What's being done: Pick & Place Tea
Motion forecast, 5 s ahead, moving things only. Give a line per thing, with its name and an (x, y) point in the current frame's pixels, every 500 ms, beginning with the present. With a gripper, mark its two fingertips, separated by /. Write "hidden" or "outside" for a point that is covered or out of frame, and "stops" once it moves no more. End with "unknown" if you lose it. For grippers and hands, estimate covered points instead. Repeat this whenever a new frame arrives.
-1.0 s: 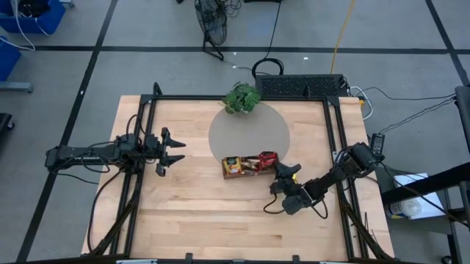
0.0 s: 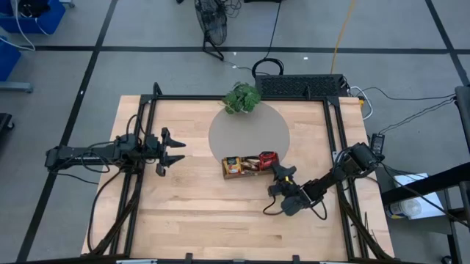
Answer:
robot's right gripper: (271, 163)/(271, 163) (269, 164)/(270, 163) (266, 170)/(271, 165) (267, 156)/(267, 155) (252, 156)/(252, 156) (286, 131)/(286, 131) (288, 118)/(288, 118) (269, 112)/(269, 112) (262, 132)/(262, 132) (270, 135)/(270, 135) (283, 134)/(283, 134)

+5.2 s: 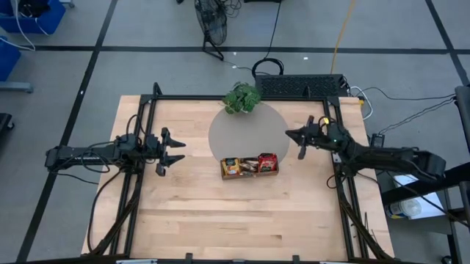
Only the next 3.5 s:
robot's right gripper: (286, 134)/(286, 134) (296, 131)/(296, 131) stops

